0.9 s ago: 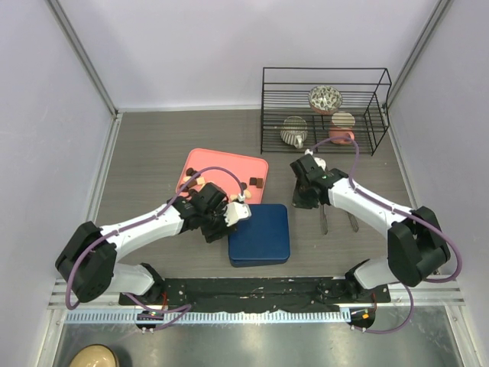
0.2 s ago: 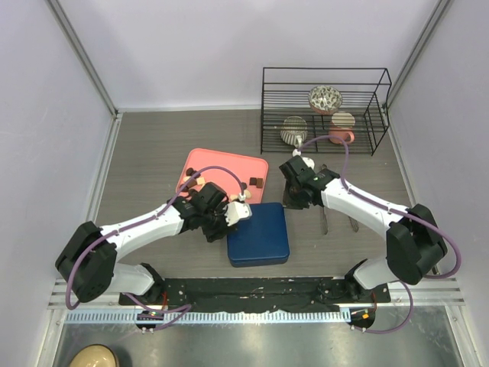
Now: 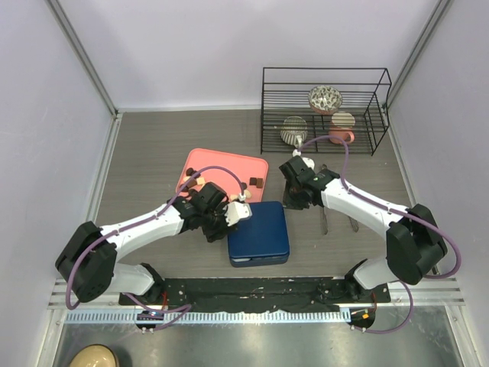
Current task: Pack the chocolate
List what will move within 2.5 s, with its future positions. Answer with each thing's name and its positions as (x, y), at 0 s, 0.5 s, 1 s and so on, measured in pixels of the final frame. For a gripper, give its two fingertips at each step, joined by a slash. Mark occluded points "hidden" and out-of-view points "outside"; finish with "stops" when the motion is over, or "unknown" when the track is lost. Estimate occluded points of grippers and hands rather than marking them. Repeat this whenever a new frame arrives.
robot's left gripper: (219, 225)/(223, 237) (217, 227)/(220, 239) (201, 213)/(208, 230) (191, 204)/(205, 228) (189, 201)/(204, 224) (180, 184)/(200, 204)
robot's right gripper: (287, 207)/(287, 207) (292, 207)/(292, 207) (260, 185)/(260, 185) (253, 201)/(253, 201) (255, 204)/(255, 204) (259, 173)/(287, 167)

